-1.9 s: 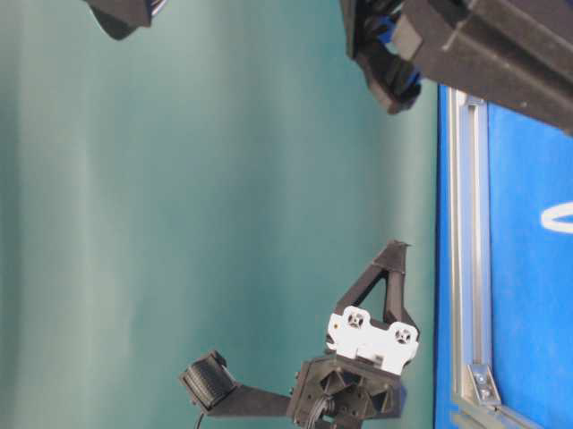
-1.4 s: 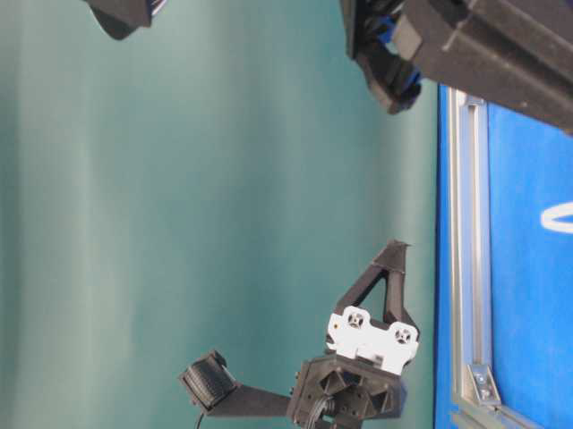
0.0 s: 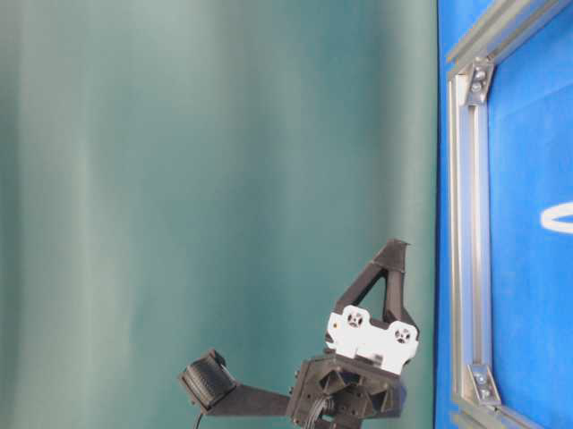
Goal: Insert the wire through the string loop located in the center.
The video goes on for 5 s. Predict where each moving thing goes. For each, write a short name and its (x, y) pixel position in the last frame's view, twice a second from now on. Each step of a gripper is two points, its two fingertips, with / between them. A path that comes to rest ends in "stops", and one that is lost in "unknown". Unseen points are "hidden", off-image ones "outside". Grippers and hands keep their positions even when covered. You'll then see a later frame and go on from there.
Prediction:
black USB cable: hidden hidden (550, 118) (548, 122) (547, 126) (545, 129) (545, 130) (551, 135) (560, 177) (566, 233) (570, 245)
right gripper: outside outside (546, 46)/(534, 57) (545, 50)/(532, 61) (544, 54)/(531, 65) (543, 58)/(530, 70) (543, 58)/(530, 70) (549, 63)/(536, 75) (560, 120)/(548, 130) (571, 199)/(555, 209) (571, 209)/(559, 220)

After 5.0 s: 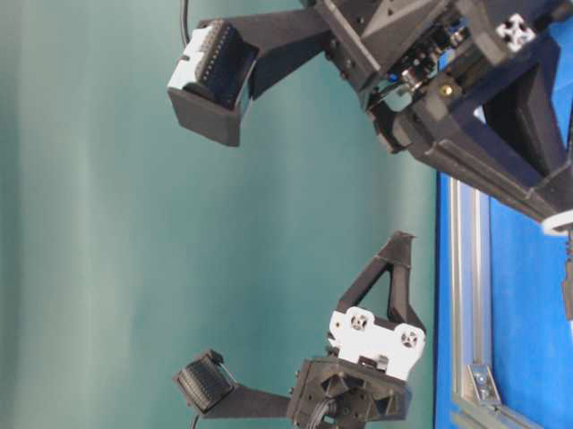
left gripper: (407, 233)/(404, 235) (456, 267)/(450, 266) (483, 302)/(472, 295) (481, 295)/(469, 289) (530, 300)/(493, 287) (565, 299)/(531, 279) (571, 290)/(566, 267) (571, 290)/(566, 267) (571, 294)/(565, 281) (571, 297)/(564, 292) (571, 318)/(564, 313)

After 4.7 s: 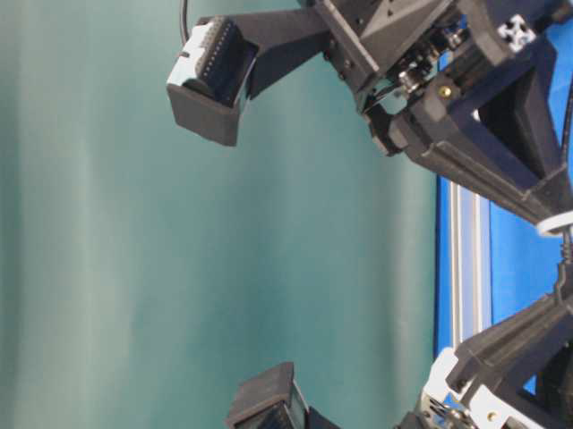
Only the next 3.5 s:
black USB cable: (566, 237) (563, 263) (560, 290) (556, 363) (556, 389) (558, 393) hidden hidden
left gripper: (571, 298)/(564, 292) (571, 334)/(563, 330) (571, 371)/(562, 368) outside outside outside outside outside
right gripper: (570, 213)/(555, 224) (571, 205)/(548, 224) (571, 197)/(540, 224) (571, 197)/(540, 224) (571, 197)/(540, 224) (571, 197)/(540, 224) (571, 197)/(540, 224) (554, 191)/(503, 217)

